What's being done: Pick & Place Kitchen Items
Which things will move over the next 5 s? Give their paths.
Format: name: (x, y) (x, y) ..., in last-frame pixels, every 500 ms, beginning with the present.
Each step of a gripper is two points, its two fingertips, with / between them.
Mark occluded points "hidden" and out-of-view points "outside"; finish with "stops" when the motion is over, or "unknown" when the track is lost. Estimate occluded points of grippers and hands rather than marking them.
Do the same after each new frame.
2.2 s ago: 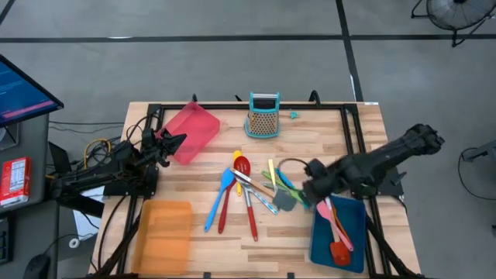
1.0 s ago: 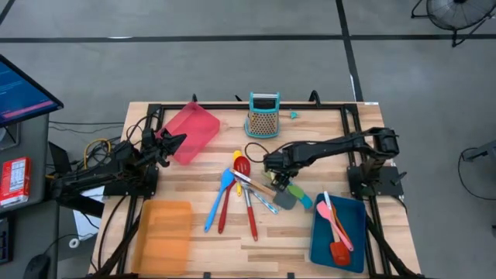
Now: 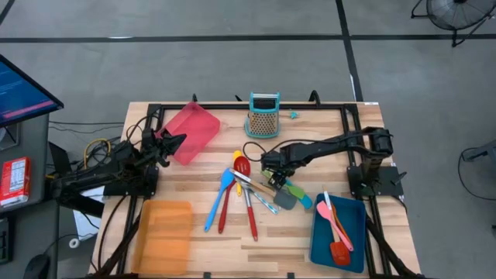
light blue silicone spatula: (295, 189) (295, 189) (296, 184) (294, 171) (290, 157) (305, 160) (329, 175) (339, 195) (348, 199) (343, 213) (336, 230)
robot's right gripper: (279, 178)/(286, 169) (282, 180)/(286, 175) (282, 176)/(284, 174) (280, 155)/(281, 153) (280, 144)/(281, 142) (302, 144)/(301, 142) (328, 160)/(326, 157) (327, 178)/(328, 176) (340, 179)/(342, 178) (337, 196)/(340, 195) (331, 213)/(334, 213)

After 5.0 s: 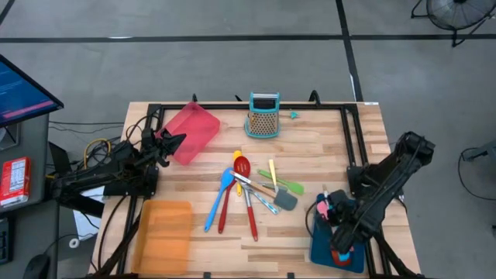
robot's right gripper: (331, 213)/(334, 213) (331, 216)/(334, 215) (327, 215)/(337, 211) (299, 182)/(308, 177) (272, 178)/(283, 172) (266, 175)/(278, 171) (268, 178)/(279, 174) (268, 179)/(279, 175) (266, 177)/(278, 173) (267, 181)/(278, 176) (271, 179)/(273, 178)

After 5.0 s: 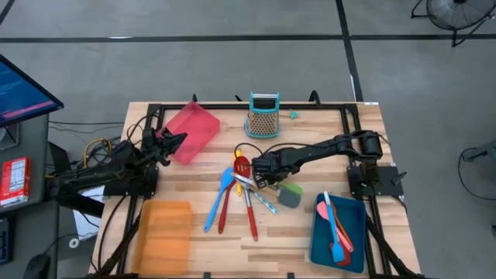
cream-handled knife: (273, 183) (271, 180) (266, 167) (258, 153) (247, 150) (241, 149) (240, 152) (240, 153) (239, 152) stops
grey spatula with wooden handle: (268, 189) (265, 188) (260, 186) (255, 188) stops
robot's left gripper: (187, 135)/(187, 135) (189, 136)/(188, 137) (204, 140)/(204, 144) (217, 145)/(217, 150) (228, 152)/(226, 158) (236, 153)/(234, 159) (240, 150)/(239, 156) (240, 151)/(237, 159) (241, 147)/(239, 157) (241, 147)/(239, 156) (240, 151)/(240, 153)
robot's right gripper: (271, 179)/(273, 178) (268, 176)/(271, 175) (262, 162)/(265, 161) (254, 146)/(256, 145) (239, 142)/(240, 141) (237, 146)/(238, 145) (236, 148)/(238, 146) (236, 148)/(238, 146) (235, 147)/(236, 145) stops

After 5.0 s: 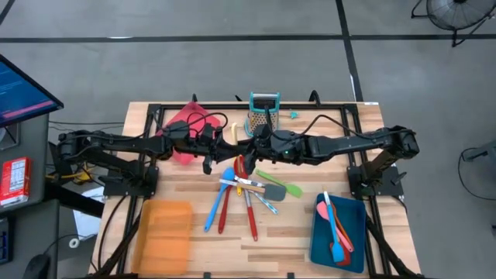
cream-handled knife: (236, 150) (236, 149) (233, 146) (203, 149) (164, 165) (171, 188) (173, 207) (167, 218) (161, 229) stops
robot's left gripper: (240, 151)/(240, 153) (240, 150)/(240, 151) (240, 150)/(240, 150) (212, 155)/(212, 156) (149, 160)/(149, 160) (176, 199)/(175, 199) (181, 201)/(181, 202) (168, 225)/(168, 226) (162, 232)/(162, 232) stops
robot's right gripper: (232, 147)/(234, 145) (232, 145)/(234, 143) (234, 142)/(239, 135) (262, 138)/(264, 126) (276, 143)/(276, 131) (275, 146)/(275, 135) (273, 150)/(274, 140) (273, 154)/(275, 144) stops

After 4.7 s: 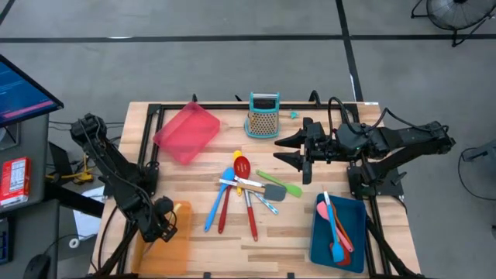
robot's left gripper: (163, 230)/(164, 231) (162, 227)/(163, 227) (159, 231)/(164, 235) (160, 235)/(164, 238) (183, 201)/(182, 201) (214, 172)/(214, 178) (227, 174)/(227, 182) (230, 170)/(231, 182) (235, 171)/(235, 184) (234, 175)/(233, 187) (233, 178)/(232, 186)

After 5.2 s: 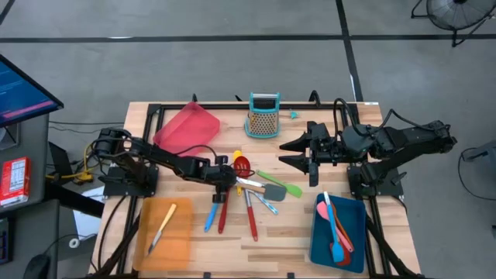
grey spatula with wooden handle: (255, 188) (256, 184) (260, 172) (236, 135) (219, 121) (210, 116) (224, 129) (224, 128) (236, 128) stops
robot's left gripper: (232, 179)/(232, 185) (232, 182)/(232, 183) (233, 174)/(233, 175) (217, 152)/(217, 153) (191, 143)/(191, 144) (203, 146)/(203, 147) (213, 149)/(213, 150) (213, 148)/(212, 149) (223, 152)/(222, 153) stops
robot's right gripper: (279, 159)/(280, 149) (279, 159)/(280, 149) (283, 155)/(284, 145) (311, 137)/(309, 127) (278, 140)/(279, 129) (232, 124)/(238, 108) (223, 127)/(229, 110) (223, 146)/(225, 128) (223, 142)/(224, 125) (223, 137)/(224, 130) (227, 131)/(227, 128)

